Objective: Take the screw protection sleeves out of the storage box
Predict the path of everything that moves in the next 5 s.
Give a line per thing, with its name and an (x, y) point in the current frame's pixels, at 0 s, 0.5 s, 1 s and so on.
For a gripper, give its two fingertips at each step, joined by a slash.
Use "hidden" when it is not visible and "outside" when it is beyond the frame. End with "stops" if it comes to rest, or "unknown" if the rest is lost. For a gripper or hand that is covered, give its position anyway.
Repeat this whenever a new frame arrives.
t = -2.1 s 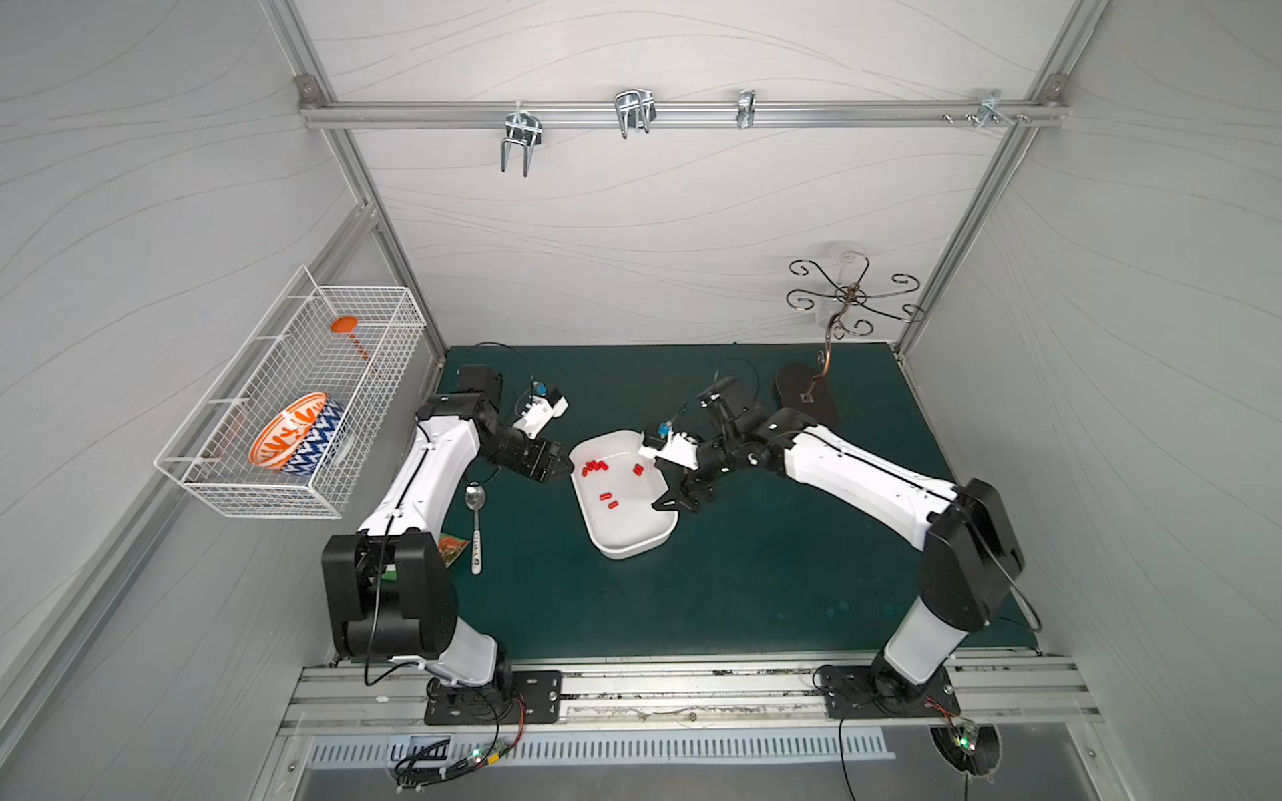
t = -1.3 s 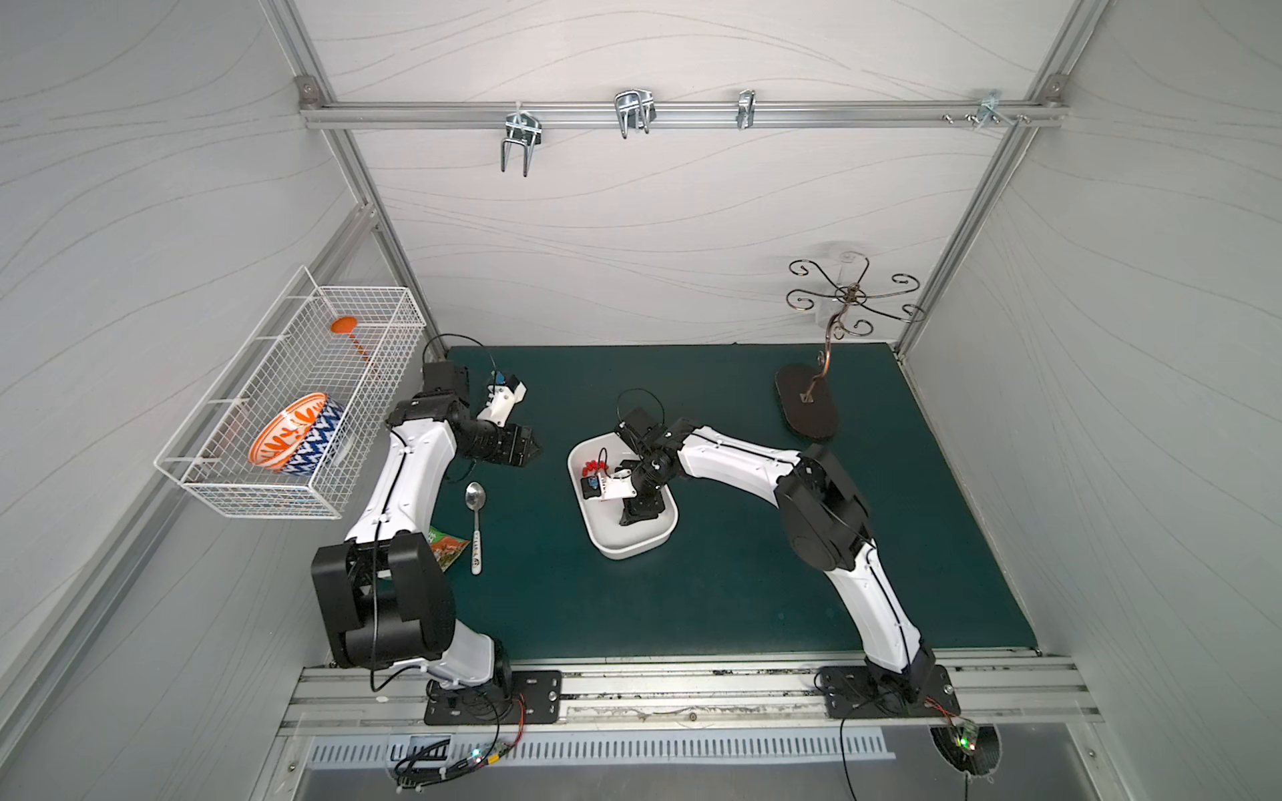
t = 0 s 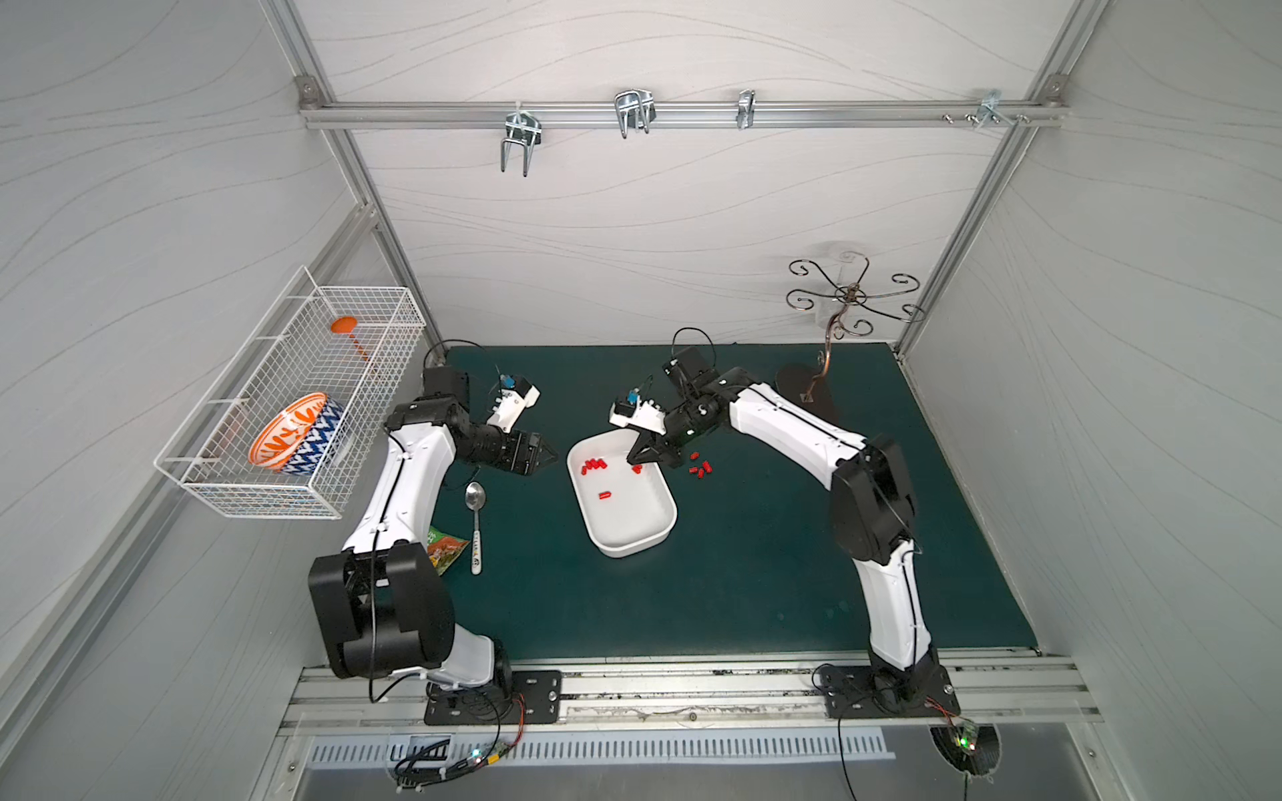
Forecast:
red screw sleeve: (605, 495) (605, 495) (605, 495) (605, 495) (605, 495) (605, 495) hidden hidden hidden hidden (715, 471)
left gripper: (549, 467)/(557, 455) (609, 501)/(621, 491) (599, 507)/(611, 497) (573, 507)/(587, 493) (550, 509)/(564, 493) (539, 521)/(551, 505) (540, 521)/(552, 505) (545, 521)/(558, 505) (585, 532)/(599, 518) (599, 536)/(613, 524) (595, 534)/(609, 522)
right gripper: (629, 459)/(633, 463) (711, 463)/(715, 467) (699, 478)/(704, 482) (661, 489)/(668, 495) (626, 499)/(633, 505) (604, 500)/(609, 507) (599, 494)/(603, 498) (607, 481)/(611, 485) (695, 449)/(699, 453) (719, 456)/(724, 460) (719, 445)/(730, 453)

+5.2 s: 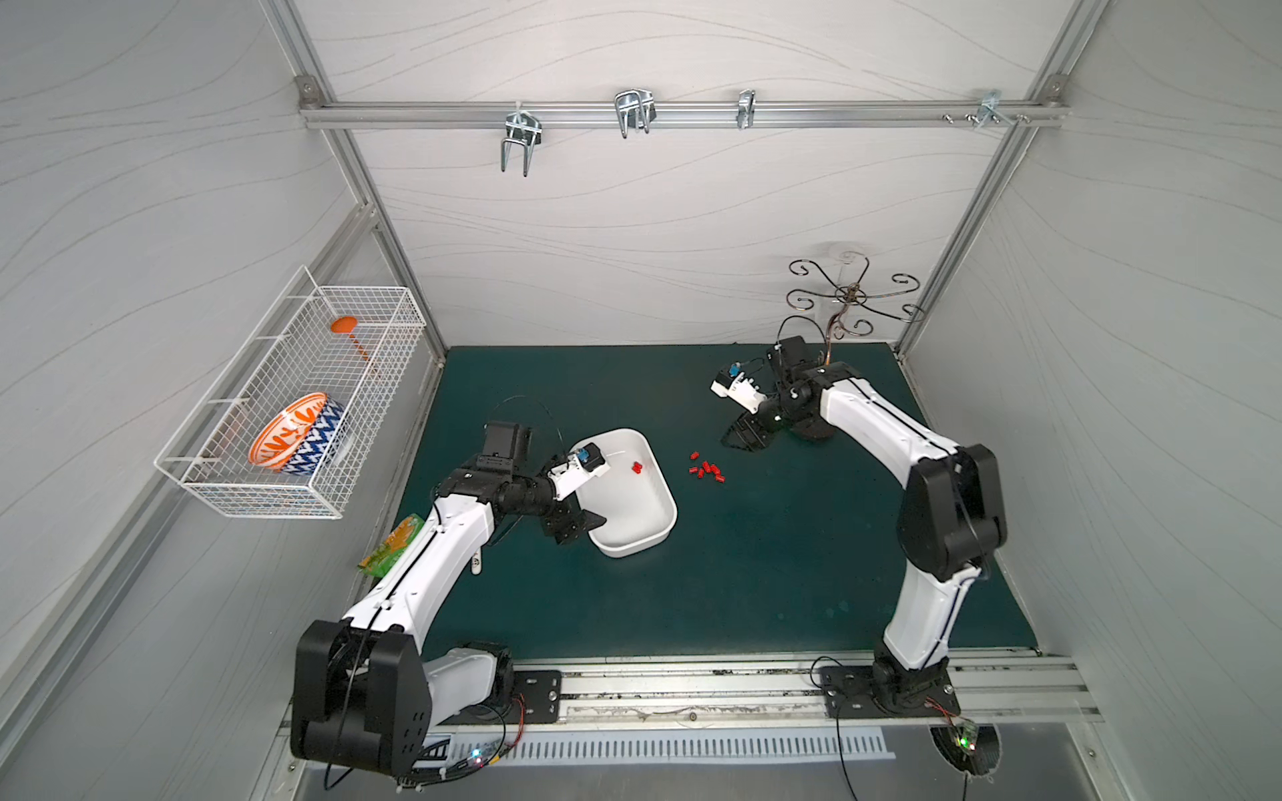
left gripper: (593, 533)/(607, 521) (606, 494)/(617, 485) (623, 478)/(632, 470) (630, 478)/(638, 470) (631, 479)/(639, 471) (631, 480)/(639, 474) (632, 480)/(637, 475) (633, 478)/(637, 474) (632, 476)/(636, 472) (627, 471)/(631, 467) (637, 467)/(641, 463)
right gripper: (719, 441)/(733, 451) (737, 469)/(765, 484) (765, 457)/(793, 476) (770, 455)/(798, 475) (769, 456)/(797, 476) (766, 458)/(794, 477) (765, 459)/(793, 477) (765, 459)/(793, 477) (766, 458)/(794, 476) (767, 457)/(795, 475) (749, 473)/(777, 489)

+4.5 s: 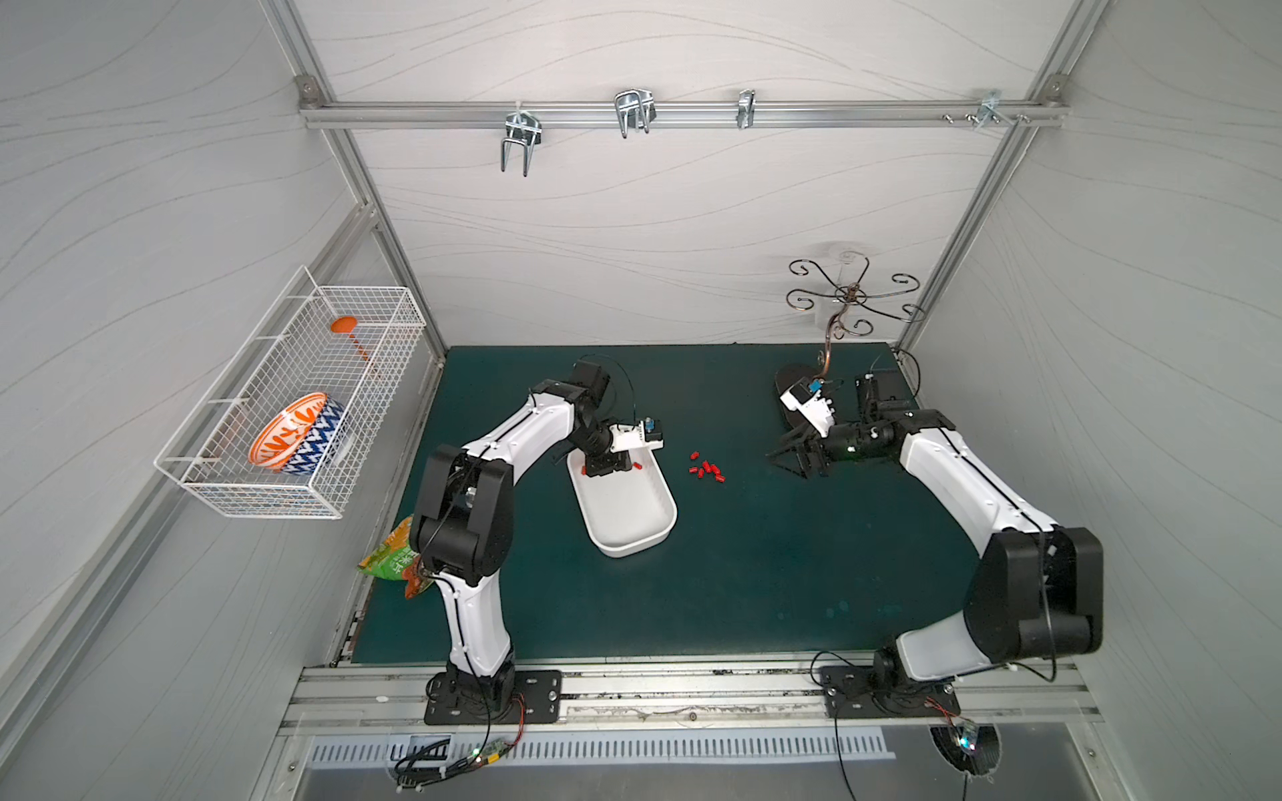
left gripper: (627, 471)/(631, 467) (637, 467)/(641, 463) (675, 455)/(679, 451) (704, 455)/(708, 451) (715, 471)/(720, 466) (693, 481)/(701, 474) (651, 477)/(658, 470) (626, 478)/(632, 470) (633, 475)/(639, 467) stops
right gripper: (767, 457)/(795, 475) (749, 473)/(777, 489) (785, 452)/(811, 469) (805, 440)/(830, 458) (810, 437)/(833, 456) (805, 438)/(828, 458) (780, 445)/(807, 465) (713, 495)/(745, 508) (705, 503)/(737, 515) (708, 501)/(740, 513) (727, 486)/(757, 500)

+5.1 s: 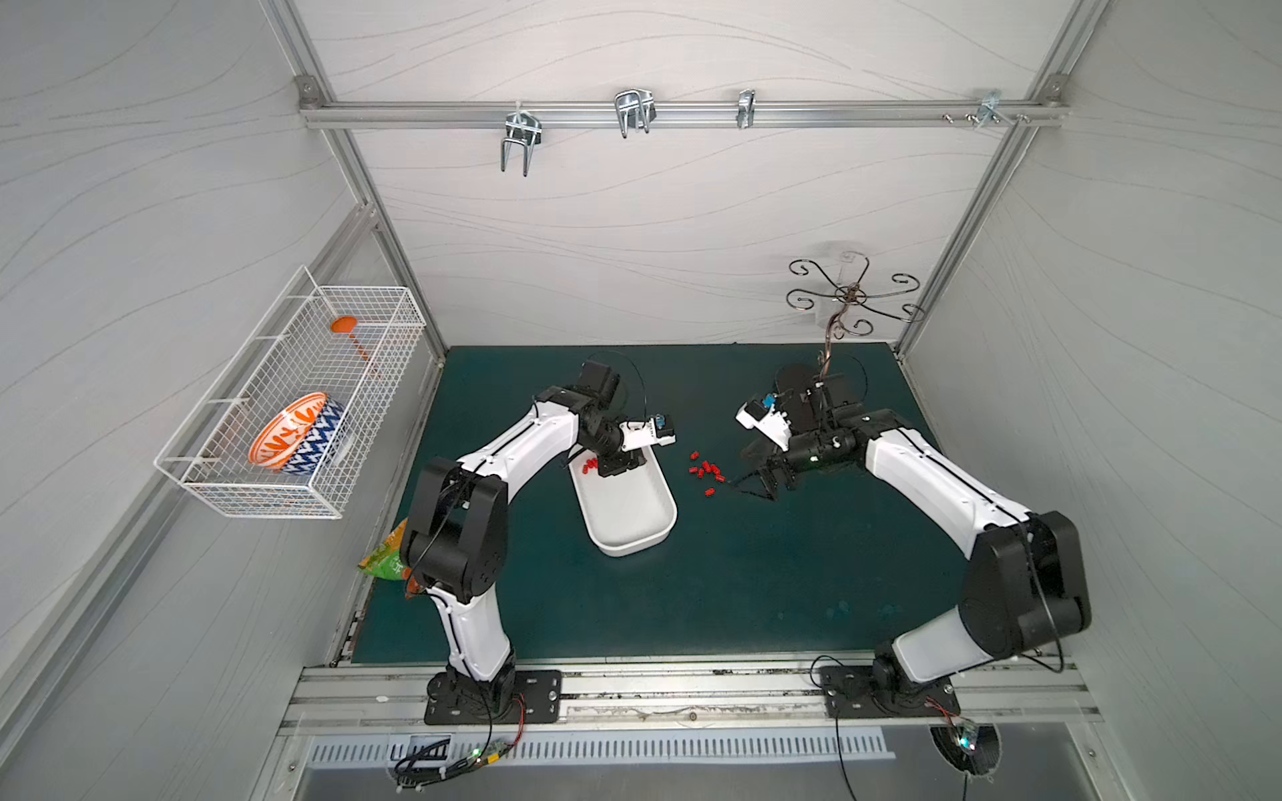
left gripper: (639, 467)/(643, 463) (669, 459)/(673, 455) (688, 470)/(693, 465) (702, 477)/(708, 471) (662, 475)/(669, 467) (613, 475)/(620, 466) (608, 473)/(616, 466) (611, 471)/(617, 465) (613, 473)/(617, 469) (615, 473)/(619, 469) (623, 467)/(627, 463)
right gripper: (731, 483)/(761, 497) (753, 469)/(781, 485) (769, 457)/(797, 476) (781, 449)/(809, 469) (755, 461)/(784, 479) (723, 478)/(753, 494) (730, 473)/(760, 489) (736, 468)/(766, 484) stops

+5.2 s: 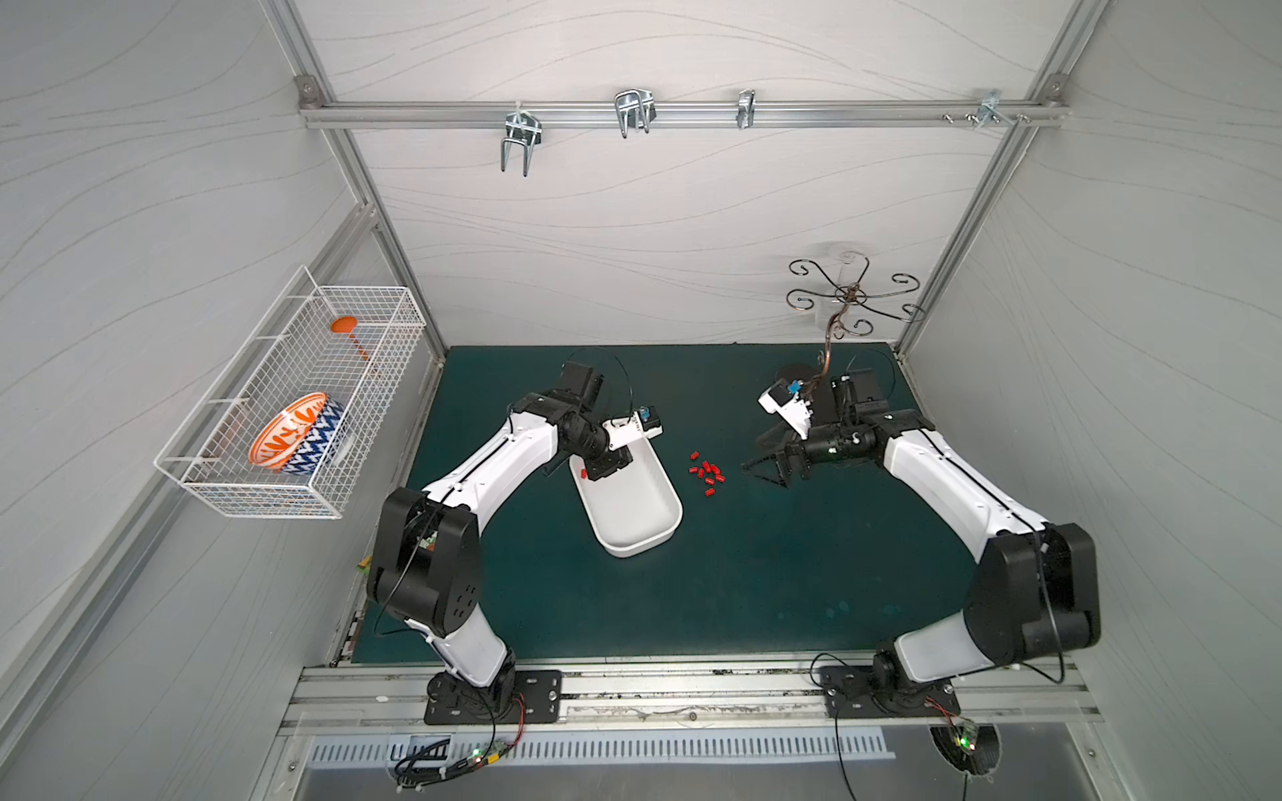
left gripper: (627, 465)/(631, 461) (664, 465)/(668, 461) (701, 466)/(705, 462) (706, 477)/(712, 472) (694, 469)/(701, 462) (646, 471)/(654, 463) (608, 488)/(616, 480) (607, 483)/(615, 475) stops
right gripper: (743, 467)/(771, 483) (761, 459)/(789, 477) (779, 451)/(807, 471) (785, 449)/(813, 469) (780, 447)/(808, 467) (743, 464)/(774, 480) (706, 489)/(738, 501) (711, 486)/(743, 499) (727, 471)/(759, 484) stops

